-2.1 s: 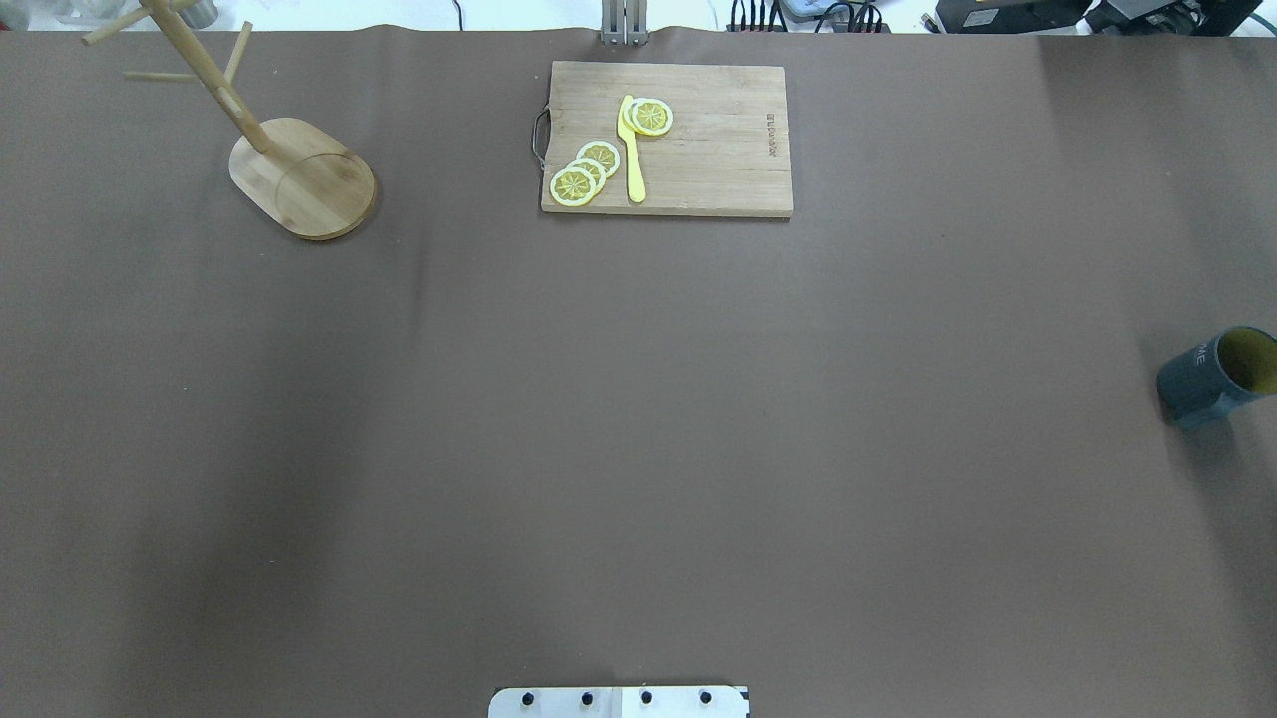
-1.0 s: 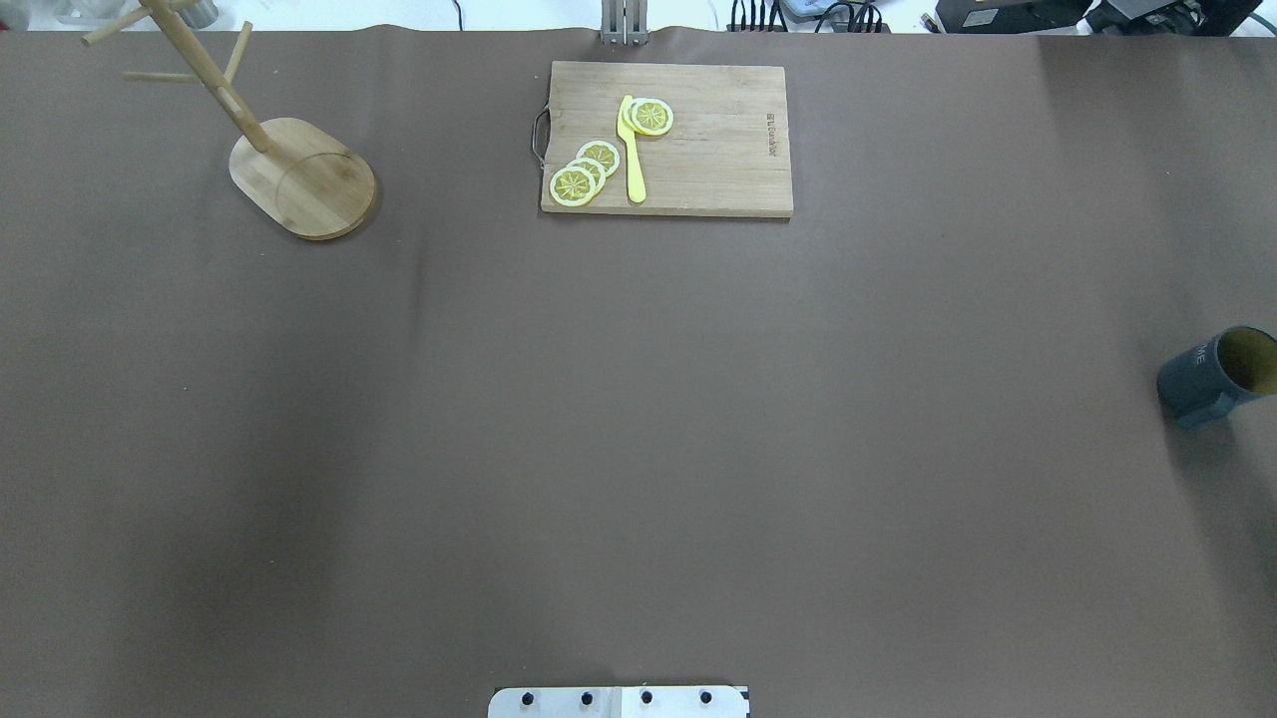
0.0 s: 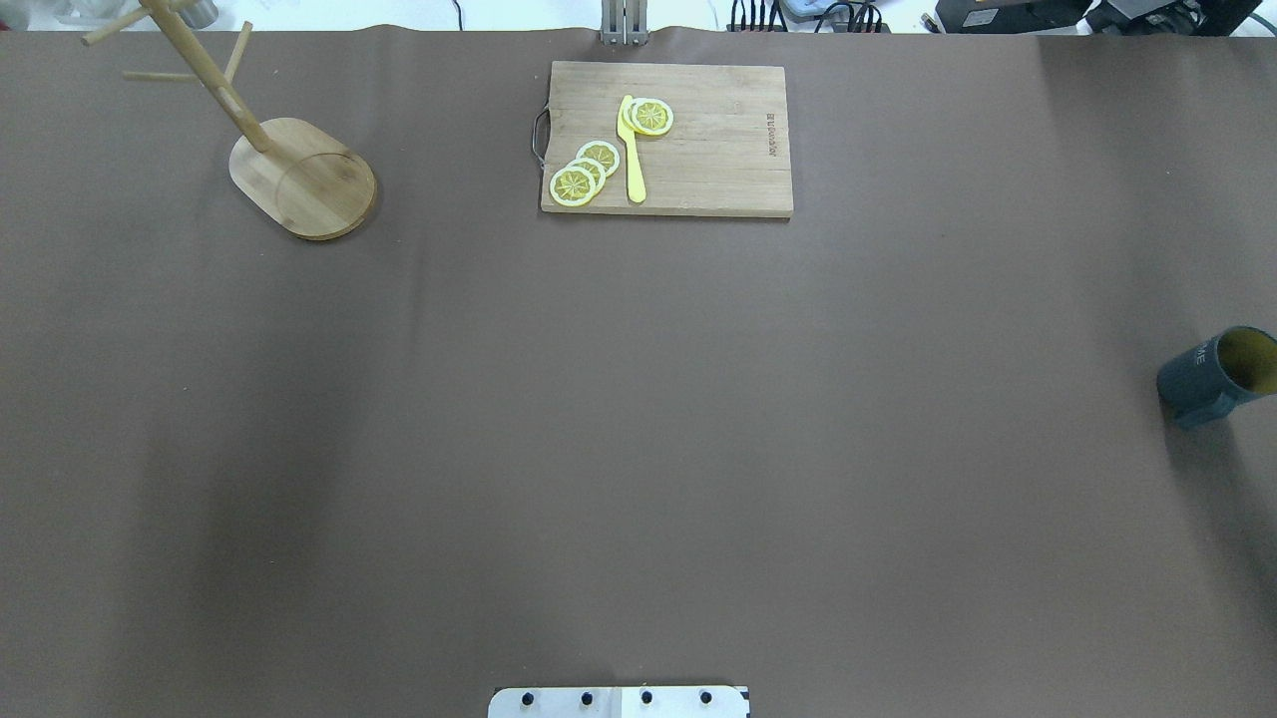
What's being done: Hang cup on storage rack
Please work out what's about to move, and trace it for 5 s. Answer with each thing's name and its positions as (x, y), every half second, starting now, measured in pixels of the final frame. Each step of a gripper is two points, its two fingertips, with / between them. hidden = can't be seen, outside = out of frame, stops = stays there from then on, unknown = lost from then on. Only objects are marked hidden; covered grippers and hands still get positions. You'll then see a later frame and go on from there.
blue mug: (1217, 375) (1217, 375) (1217, 375) (1217, 375) (1217, 375) (1217, 375) (1217, 371) (1185, 328) (1088, 265) (936, 252) (821, 265)
robot's right gripper: outside outside outside (1264, 360)/outside (1257, 353)/outside (1252, 358)/outside (1261, 343)/(1264, 342) (1236, 304)/(1239, 303) (1152, 249)/(1155, 248) (967, 243)/(970, 243) (828, 276)/(831, 278)

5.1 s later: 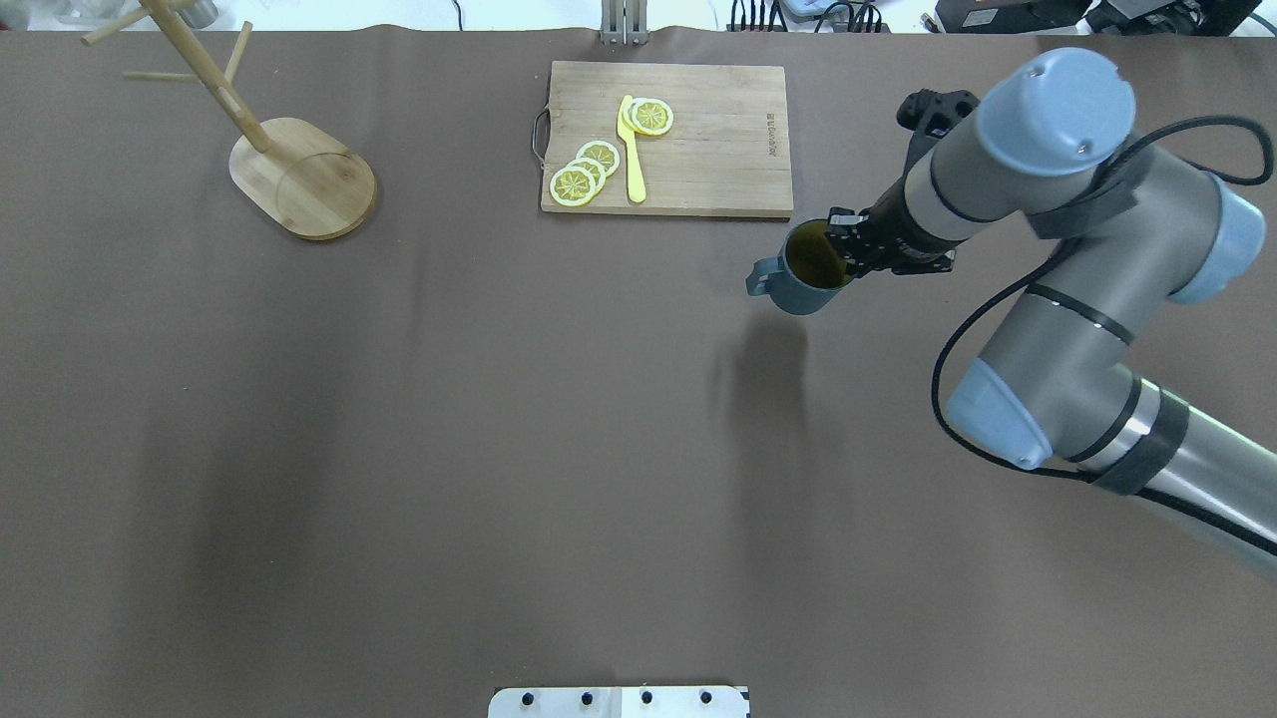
blue mug: (802, 267) (704, 327) (622, 353) (597, 359) (586, 361) stops
robot's left gripper: outside outside outside outside outside outside outside (43, 183)/(90, 238) (168, 215)/(215, 265) (282, 258)/(333, 303) (397, 288)/(446, 328)
robot's right gripper: (811, 285)/(815, 287) (729, 346)/(732, 348) (657, 373)/(660, 376) (599, 365)/(605, 372) (583, 345)/(622, 383) (666, 289)/(737, 332) (805, 243)/(882, 265) (955, 211)/(1037, 215) (1135, 196)/(1217, 188) outside outside

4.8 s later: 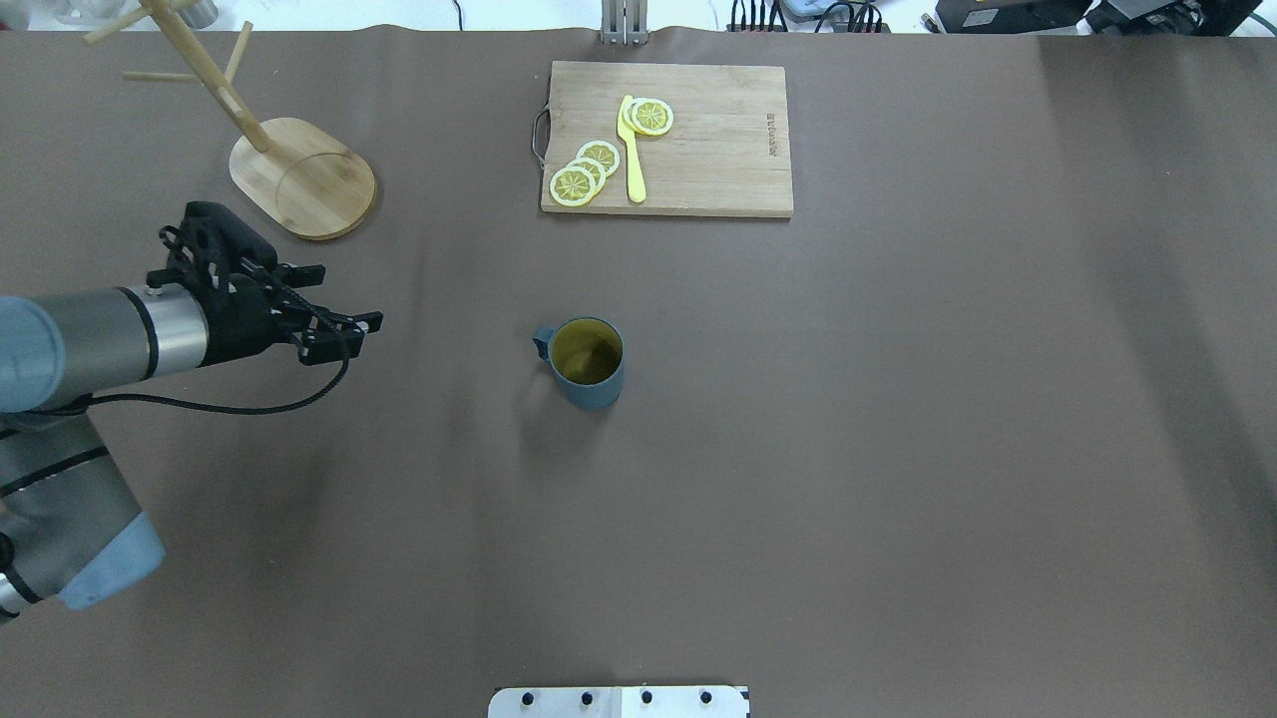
blue mug: (585, 361) (585, 361) (585, 361) (587, 361) (587, 361) (587, 361) (582, 356) (579, 350) (583, 328) (595, 287) (582, 197)
robot's left gripper: (355, 281)/(406, 323) (445, 296)/(492, 334) (497, 322)/(543, 359) (511, 332)/(551, 364) (522, 337)/(550, 360) (529, 338)/(556, 358) (538, 342)/(553, 352) (549, 345)/(551, 346) (553, 336)/(555, 337) (575, 320)/(577, 319) (576, 246)/(578, 244)

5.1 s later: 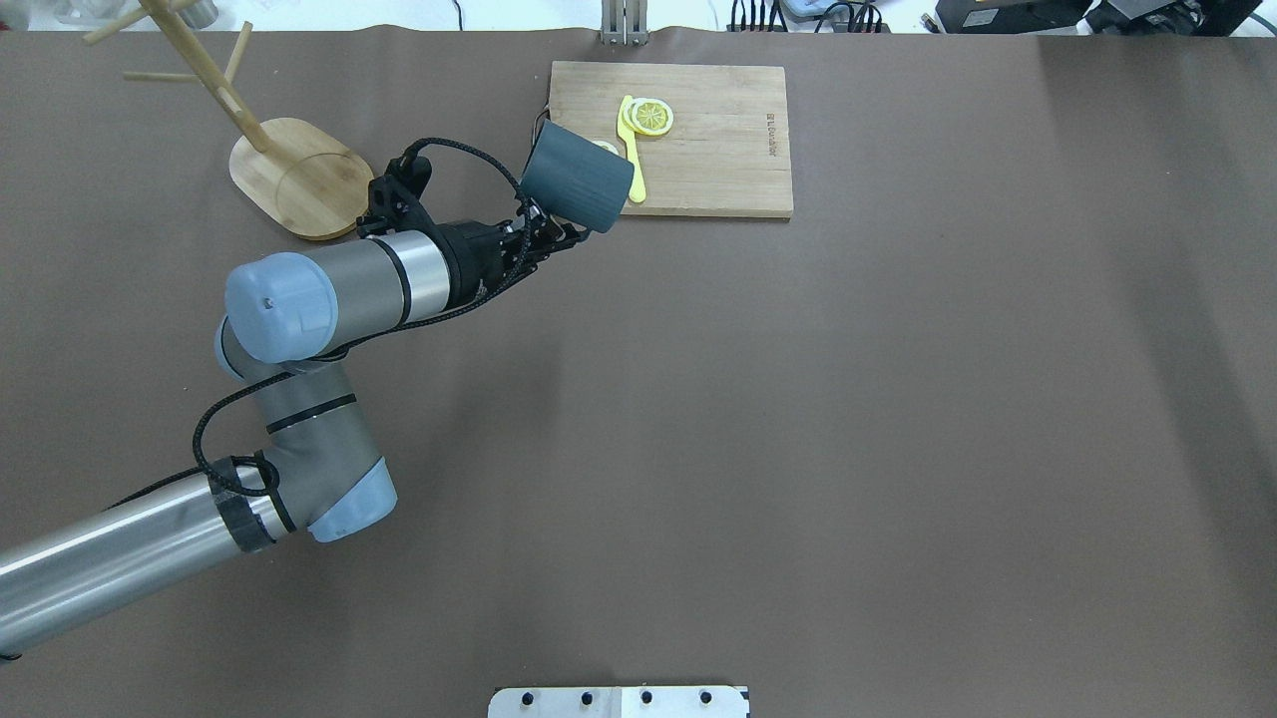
blue mug: (577, 179) (517, 92) (437, 33) (370, 9) (313, 1) (277, 2) (256, 3) (244, 1) (237, 3) (232, 9) (228, 15)
robot's left gripper: (572, 234)/(574, 232) (536, 157)/(536, 154) (483, 98)/(483, 94) (419, 59)/(418, 55) (368, 43)/(367, 40) (322, 49)/(320, 45) (307, 46)/(305, 42) (291, 43)/(289, 39) (276, 56)/(274, 53) (269, 68)/(267, 65) (275, 75)/(273, 69)

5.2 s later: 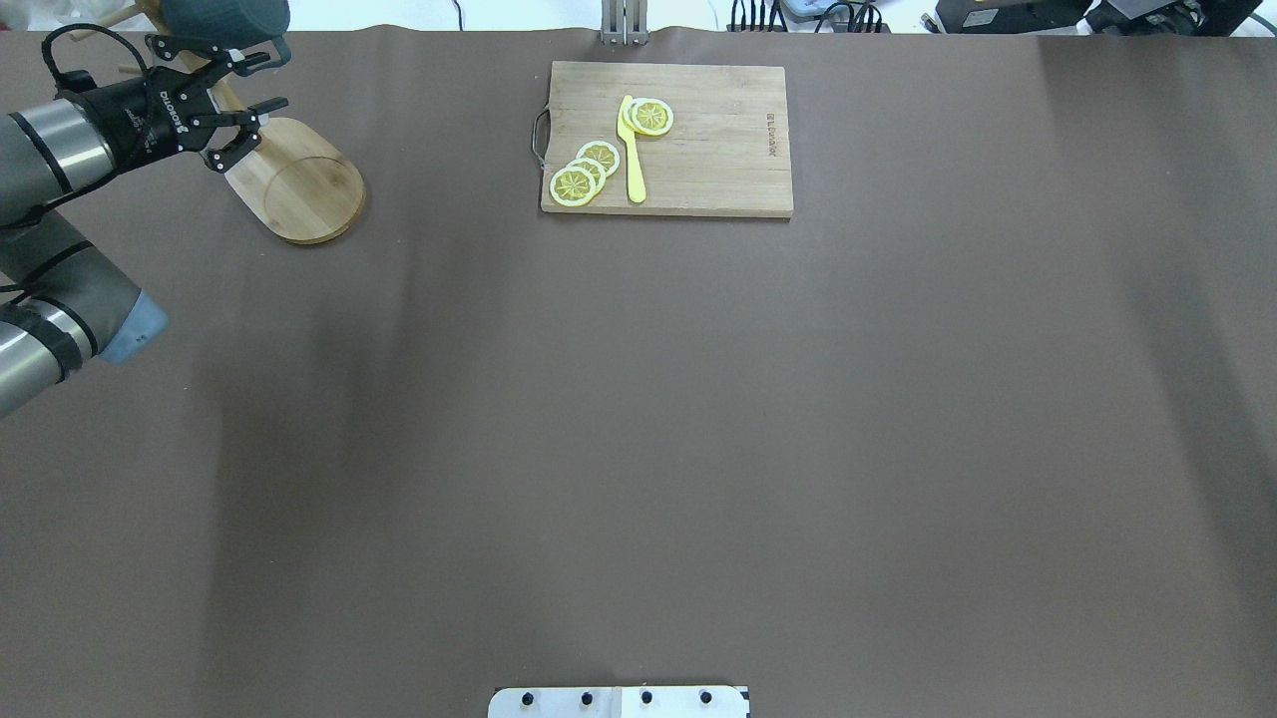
robot's left gripper: (286, 95)/(271, 60) (288, 121)/(255, 41) (286, 119)/(250, 35) (276, 116)/(246, 38) (247, 133)/(244, 99) (223, 138)/(253, 149) (187, 148)/(236, 180) (95, 122)/(153, 161) outside/(7, 119) outside outside

